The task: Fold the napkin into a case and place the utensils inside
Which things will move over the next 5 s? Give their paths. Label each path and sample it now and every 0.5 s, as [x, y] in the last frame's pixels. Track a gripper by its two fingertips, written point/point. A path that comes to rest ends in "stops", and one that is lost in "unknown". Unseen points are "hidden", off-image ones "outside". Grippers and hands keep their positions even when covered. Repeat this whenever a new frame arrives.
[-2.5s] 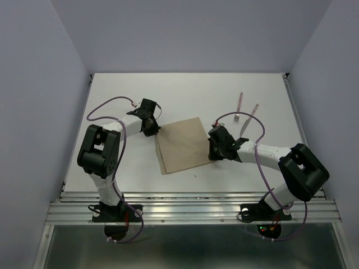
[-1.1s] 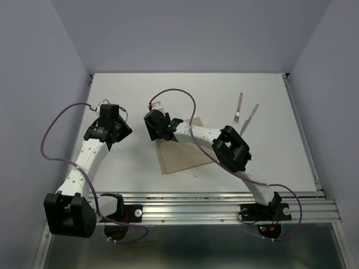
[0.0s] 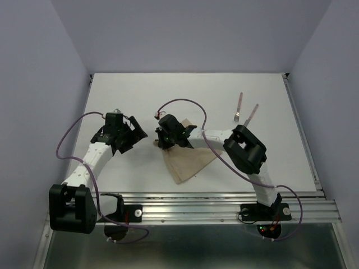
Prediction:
beige cloth napkin: [187, 151] [187, 152] [187, 152] [187, 152] [188, 153] [188, 153] [188, 152] [186, 152] [185, 153] [183, 153] [180, 154]
robot's left gripper: [133, 145]/[146, 135] [145, 148]/[155, 136] [151, 145]/[158, 138] [156, 145]/[159, 141] [157, 144]/[157, 144] [157, 145]/[157, 145] [157, 145]/[157, 145] [156, 145]/[156, 145] [155, 146]/[155, 145] [153, 141]/[153, 141] [151, 142]/[151, 142]
robot's right gripper: [160, 145]/[160, 145] [158, 149]/[158, 149] [158, 148]/[158, 148] [159, 148]/[159, 148] [160, 149]/[168, 146] [171, 170]/[180, 163] [175, 175]/[181, 170] [178, 173]/[178, 173] [176, 176]/[176, 176] [174, 175]/[174, 175] [172, 176]/[175, 175]

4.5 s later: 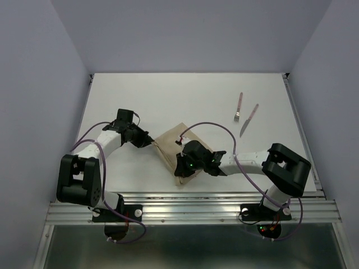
robot's left gripper: [153, 141]/[153, 141] [151, 142]/[151, 142] [151, 142]/[151, 142] [151, 142]/[151, 142] [151, 143]/[151, 142] [151, 145]/[153, 141] [146, 147]/[154, 134] [147, 148]/[150, 143] [150, 144]/[150, 144] [150, 145]/[150, 145] [149, 149]/[149, 149]
robot's right gripper: [174, 175]/[174, 175] [172, 176]/[175, 175] [166, 162]/[173, 158] [155, 153]/[163, 146] [150, 149]/[156, 144] [153, 148]/[153, 148] [157, 146]/[157, 146] [158, 150]/[158, 150] stops

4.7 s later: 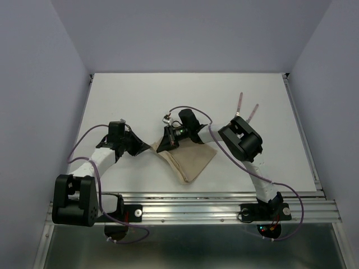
robot's left gripper: [149, 146]/[149, 146] [151, 149]/[151, 149] [154, 147]/[154, 147] [156, 145]/[156, 145] [158, 143]/[158, 143] [159, 141]/[159, 141] stops
robot's right gripper: [157, 152]/[157, 152] [157, 151]/[157, 151] [157, 151]/[157, 151] [156, 150]/[159, 152] [157, 150]/[160, 153] [159, 151]/[163, 154] [163, 154]/[171, 153] [160, 170]/[173, 163] [170, 170]/[179, 165] [175, 168]/[184, 163] [180, 165]/[183, 164]

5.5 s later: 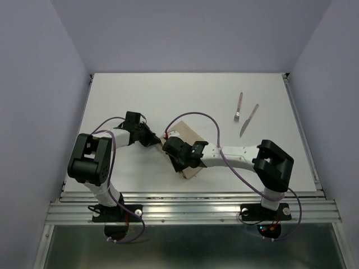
robot's left gripper: [160, 140]/[160, 140] [159, 134]/[159, 134] [161, 132]/[161, 132] [151, 136]/[163, 127] [156, 142]/[167, 136] [156, 142]/[166, 137] [158, 142]/[167, 137] stops
robot's right gripper: [176, 166]/[176, 166] [174, 166]/[174, 166] [178, 168]/[178, 168] [177, 167]/[177, 167] [177, 167]/[177, 167] [177, 169]/[177, 169] [176, 169]/[179, 170] [170, 163]/[174, 164] [164, 157]/[168, 158] [164, 156]/[167, 157] [168, 158]/[173, 160]

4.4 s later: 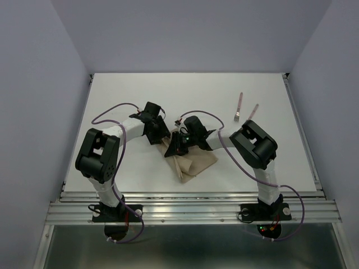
robot's left gripper: [161, 142]/[170, 137] [160, 142]/[169, 137] [160, 142]/[169, 137] [160, 142]/[169, 137] [159, 143]/[170, 136] [155, 134]/[168, 127] [152, 134]/[165, 126] [152, 135]/[165, 127] [154, 137]/[167, 129] [155, 137]/[168, 129] [156, 140]/[168, 132]
robot's right gripper: [164, 156]/[166, 157] [168, 158]/[172, 160] [166, 157]/[172, 159] [165, 158]/[170, 160] [168, 159]/[168, 159] [167, 157]/[167, 157] [169, 152]/[169, 152] [172, 146]/[172, 146] [173, 148]/[173, 148] [170, 151]/[170, 151] [168, 154]/[168, 154]

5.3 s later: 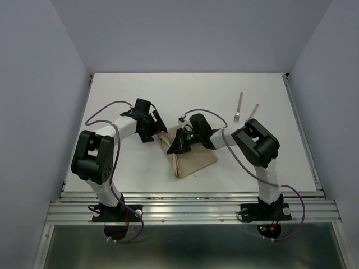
robot's left gripper: [153, 139]/[166, 131] [132, 133]/[144, 123] [148, 139]/[152, 136] [153, 140]/[155, 139] [152, 142]/[157, 140] [120, 131]/[130, 122] [113, 140]/[122, 130] [115, 142]/[124, 133] [123, 150]/[134, 139] [140, 148]/[152, 137] [148, 149]/[157, 139]
robot's right gripper: [167, 153]/[167, 153] [160, 156]/[167, 156] [203, 151]/[203, 151] [210, 152]/[210, 152] [217, 149]/[218, 149] [165, 145]/[174, 141] [154, 145]/[167, 138] [158, 143]/[158, 143] [159, 146]/[159, 146] [155, 151]/[155, 151] [155, 152]/[155, 152]

